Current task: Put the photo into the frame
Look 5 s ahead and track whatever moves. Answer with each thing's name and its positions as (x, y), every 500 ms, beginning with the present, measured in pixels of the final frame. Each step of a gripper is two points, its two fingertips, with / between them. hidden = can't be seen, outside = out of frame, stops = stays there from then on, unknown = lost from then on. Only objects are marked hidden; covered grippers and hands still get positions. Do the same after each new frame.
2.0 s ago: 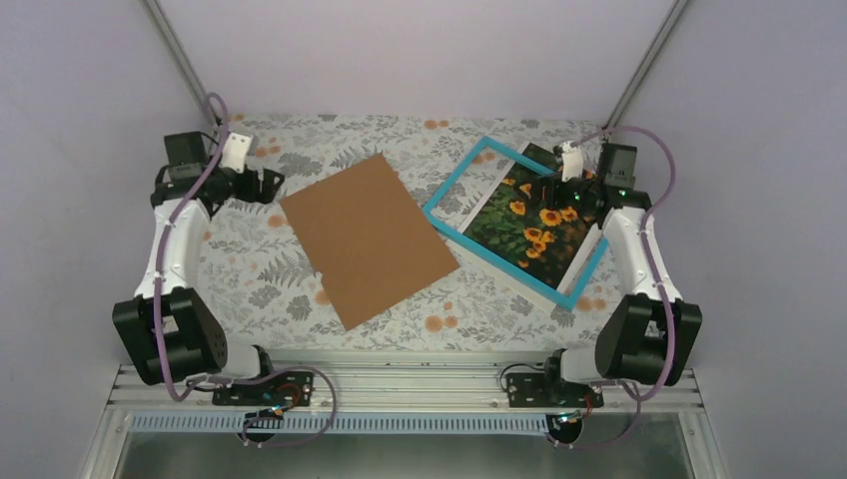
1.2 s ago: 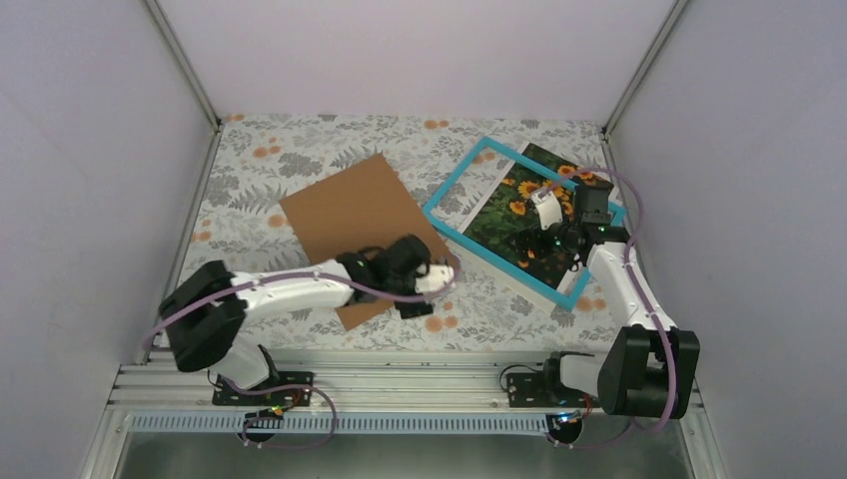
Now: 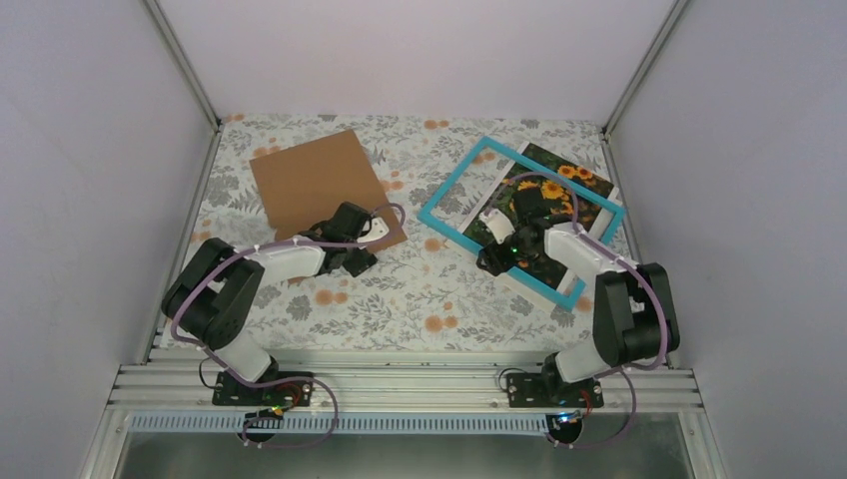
blue and wood picture frame: (523, 216) (523, 216) (523, 216) (508, 184) (481, 135) (452, 94) (427, 97) (422, 101) (426, 108) (429, 115) (447, 155)
robot's left gripper: (345, 225)/(367, 257) (351, 225)/(374, 257) (356, 222)/(379, 254) (362, 209)/(386, 241) (365, 152)/(396, 183) (334, 139)/(364, 156) (360, 137)/(382, 149) (379, 117)/(396, 128) (400, 112)/(407, 117) (401, 125)/(402, 126) (410, 173)/(414, 173)
robot's right gripper: (478, 264)/(496, 251) (476, 257)/(492, 245) (481, 259)/(491, 252) (480, 240)/(483, 238) (470, 140)/(474, 136) (436, 127)/(437, 123) (439, 135)/(437, 132) (442, 142)/(439, 138) (442, 145)/(439, 142) (480, 125)/(472, 107) (528, 113)/(562, 117)

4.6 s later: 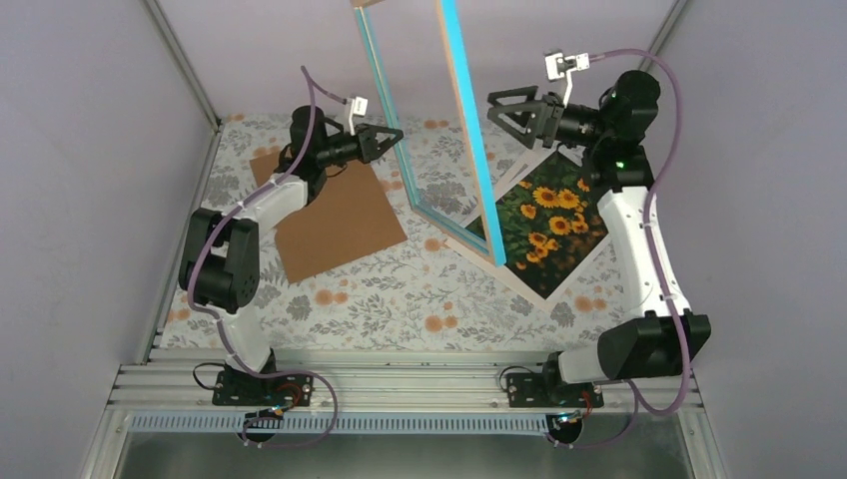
brown backing board: (326, 202) (326, 202) (323, 203) (310, 204) (263, 206) (247, 208) stops
blue and wood picture frame: (430, 116) (451, 165) (462, 202) (442, 205) (397, 208) (378, 218) (375, 226) (375, 229) (373, 229) (367, 230) (363, 232)
robot's left gripper: (399, 133)/(402, 134) (408, 182)/(413, 181) (400, 209)/(406, 209) (378, 212)/(383, 212) (331, 218)/(337, 218) (312, 229)/(317, 229) (311, 201)/(345, 210) (460, 214)/(482, 231) (456, 224)/(483, 233) (448, 235)/(469, 243) (452, 241)/(468, 241)
robot's right gripper: (489, 112)/(490, 99) (542, 121)/(579, 127) (558, 162)/(595, 173) (550, 174)/(585, 186) (542, 180)/(575, 192) (521, 208)/(546, 217) (514, 226)/(536, 235) (524, 235)/(544, 242) (534, 242)/(553, 246) (540, 248)/(559, 250) (542, 250)/(558, 251)

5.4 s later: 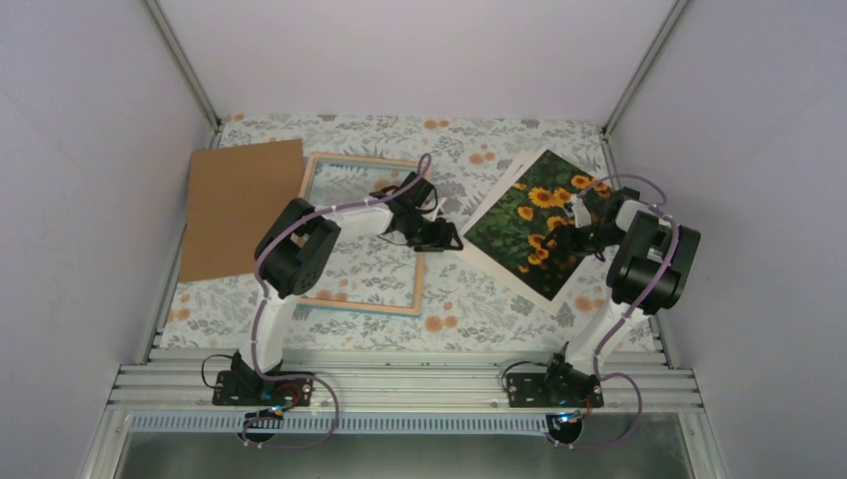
robot's left gripper: (442, 250)/(461, 248) (450, 251)/(466, 247) (443, 242)/(463, 239) (452, 243)/(471, 241) (459, 246)/(476, 243) (437, 267)/(457, 263) (445, 268)/(466, 262) (453, 263)/(472, 256) (460, 254)/(476, 246) (473, 245)/(484, 239) (474, 250)/(478, 247)
robot's right gripper: (543, 250)/(558, 251) (542, 251)/(558, 252) (542, 251)/(558, 252) (542, 250)/(557, 251) (543, 250)/(557, 251) (530, 259)/(544, 257) (510, 274)/(523, 273) stops

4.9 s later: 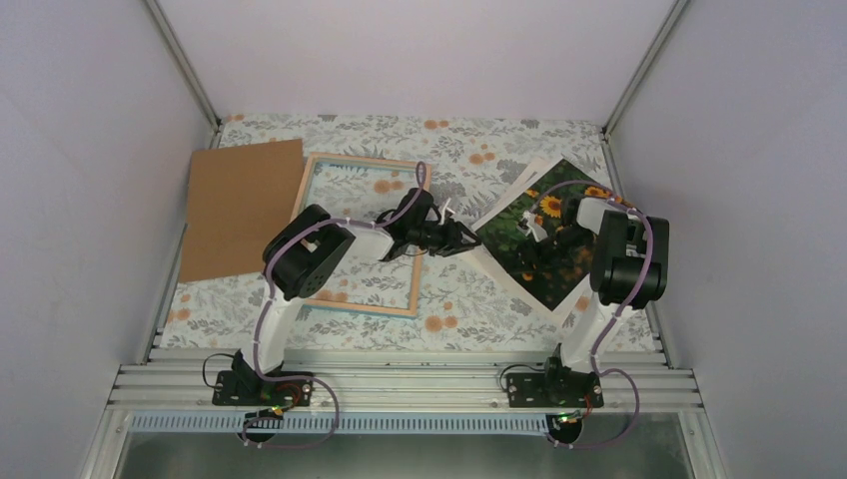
sunflower photo: (553, 232) (550, 227) (540, 218) (534, 211) (523, 216) (520, 218) (520, 218) (520, 218) (520, 218) (520, 218) (527, 217)
white mat board: (543, 236) (542, 236) (525, 232) (518, 231) (517, 230) (517, 230) (517, 230) (517, 230) (517, 230) (517, 230) (525, 228)
clear plastic sheet: (547, 233) (542, 230) (526, 216) (506, 196) (474, 170) (457, 164) (445, 165) (435, 166) (445, 171) (463, 161) (462, 183)
robot's left gripper: (474, 247)/(481, 243) (473, 249)/(473, 249) (460, 231)/(461, 231) (443, 191)/(443, 191) (399, 159)/(400, 159) (380, 127)/(381, 127) (391, 138)/(392, 138) (393, 153)/(394, 153) (347, 100)/(370, 141) (260, 151)/(284, 159) (262, 228)/(281, 228)
robot's right gripper: (507, 274)/(518, 275) (507, 271)/(519, 271) (519, 269)/(533, 269) (527, 268)/(543, 267) (534, 241)/(561, 233) (524, 164)/(556, 124) (468, 168)/(489, 119) (461, 169)/(463, 163) (459, 175)/(460, 174) (482, 152)/(483, 152) (491, 149)/(491, 149)

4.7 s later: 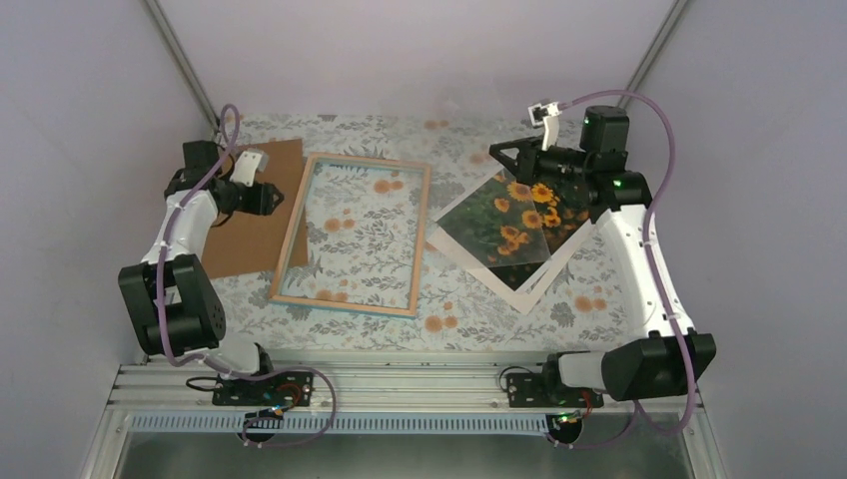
blue and wood picture frame: (357, 234) (373, 231) (390, 227) stops
sunflower photo: (520, 218) (533, 215) (545, 212) (551, 210) stops
white mat board: (517, 230) (531, 225) (545, 221) (551, 218) stops
clear plastic sheet: (463, 176) (460, 189) (457, 201) (445, 206) (418, 212) (400, 219) stops
robot's left gripper: (260, 193)/(282, 197) (271, 242)/(287, 240) (311, 243)/(323, 239) (310, 234)/(323, 227) (275, 200)/(298, 193) (271, 199)/(298, 191) (273, 201)/(299, 192) (275, 204)/(300, 194) stops
robot's right gripper: (491, 150)/(491, 149) (492, 157)/(492, 157) (497, 172)/(497, 172) (490, 175)/(490, 176) (442, 174)/(442, 174) (431, 186)/(432, 187) (431, 195)/(431, 195) (430, 187)/(430, 187) (429, 197)/(429, 198) stops

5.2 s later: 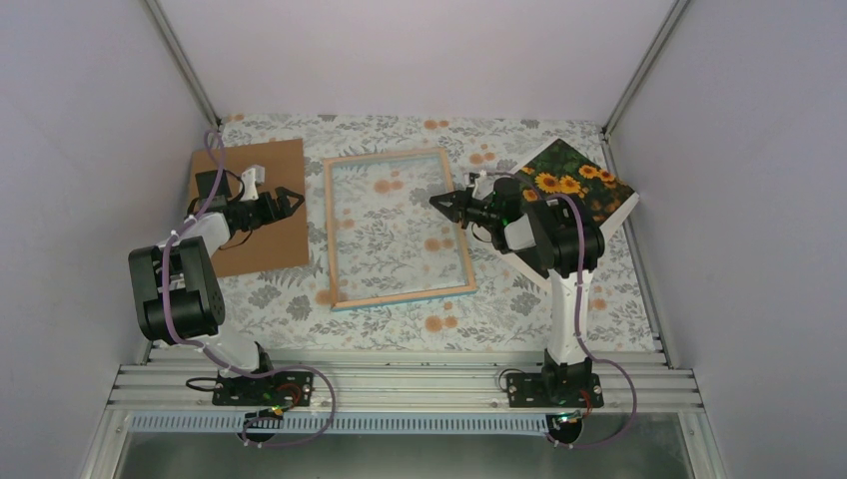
robot's left gripper: (277, 208)/(302, 198) (277, 208)/(302, 198) (278, 209)/(302, 198) (278, 210)/(303, 199) (278, 210)/(303, 199) (278, 210)/(303, 199) (278, 211)/(303, 200) (278, 211)/(303, 200) (277, 211)/(302, 200) (280, 211)/(308, 204) (296, 210)/(324, 209)
robot's right gripper: (432, 199)/(432, 200) (435, 201)/(435, 202) (433, 201)/(433, 202) (430, 206)/(430, 207) (429, 205)/(429, 206) (421, 202)/(427, 209) (409, 184)/(431, 194) (410, 184)/(439, 193) (412, 188)/(443, 194) (413, 189)/(441, 190) (438, 186)/(459, 189)

